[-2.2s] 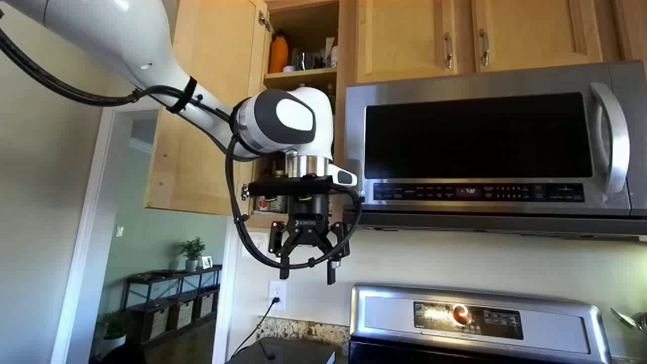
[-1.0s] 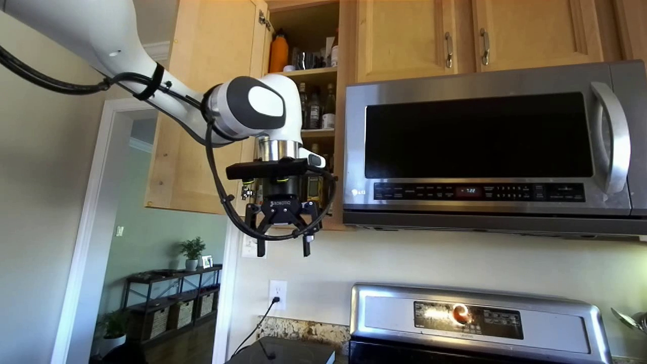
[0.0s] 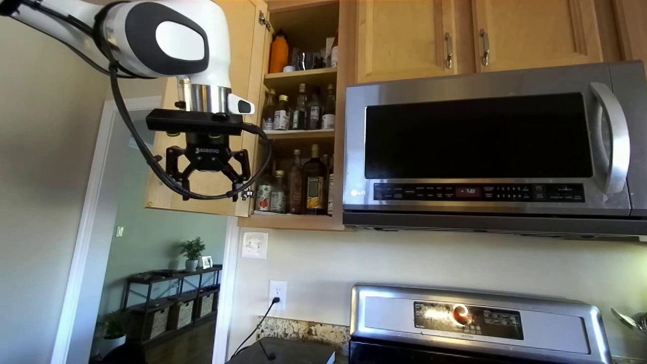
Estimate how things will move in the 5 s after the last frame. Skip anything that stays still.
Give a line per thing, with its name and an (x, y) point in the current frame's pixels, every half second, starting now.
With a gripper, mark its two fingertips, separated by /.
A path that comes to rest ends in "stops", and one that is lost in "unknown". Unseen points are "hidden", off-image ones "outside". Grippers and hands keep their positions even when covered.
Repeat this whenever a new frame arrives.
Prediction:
gripper: (235, 200)/(190, 200) (231, 201)/(186, 200) (203, 195)/(159, 192) (182, 190)/(138, 186) (167, 185)/(124, 178) (171, 155)/(130, 149) (182, 145)/(143, 140) (195, 154)/(159, 150) (214, 163)/(179, 161) (189, 177)/(151, 170) (168, 164)/(128, 156)

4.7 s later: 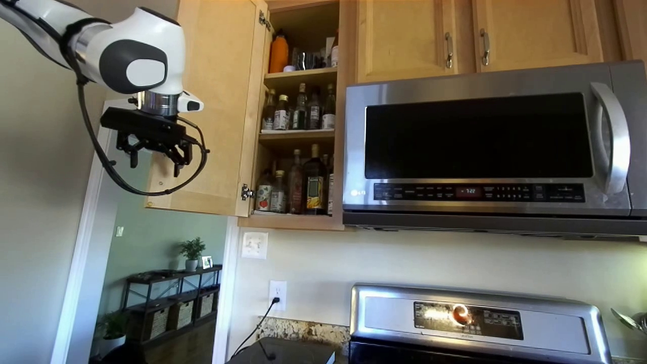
wooden cabinet door: (209, 101) (209, 101) (209, 101) (209, 101) (211, 101) (221, 100) (246, 99) (266, 100) stops
gripper: (176, 176)/(138, 168) (167, 152)/(127, 145) (176, 152)/(137, 146) (187, 164)/(151, 161) (196, 157)/(160, 157) (208, 153)/(172, 154) (264, 153)/(231, 159) (289, 167)/(255, 177) (248, 172)/(210, 176) (244, 164)/(228, 166) (261, 175)/(259, 175)

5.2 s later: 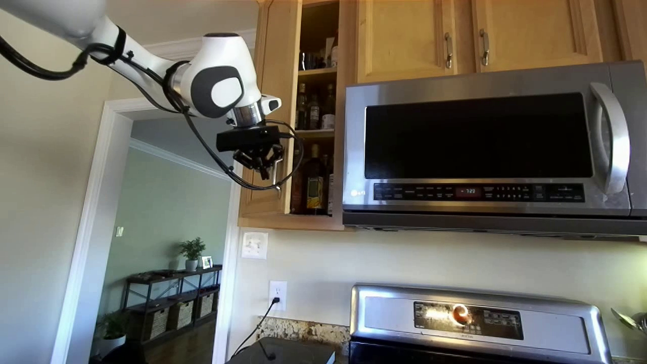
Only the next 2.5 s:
wooden cabinet door: (273, 101) (285, 105) (292, 108) stops
gripper: (268, 178)/(266, 179) (286, 182)/(284, 182) (303, 179)/(301, 179) (310, 180)/(307, 180) (292, 189)/(275, 187) (264, 200)/(230, 193)

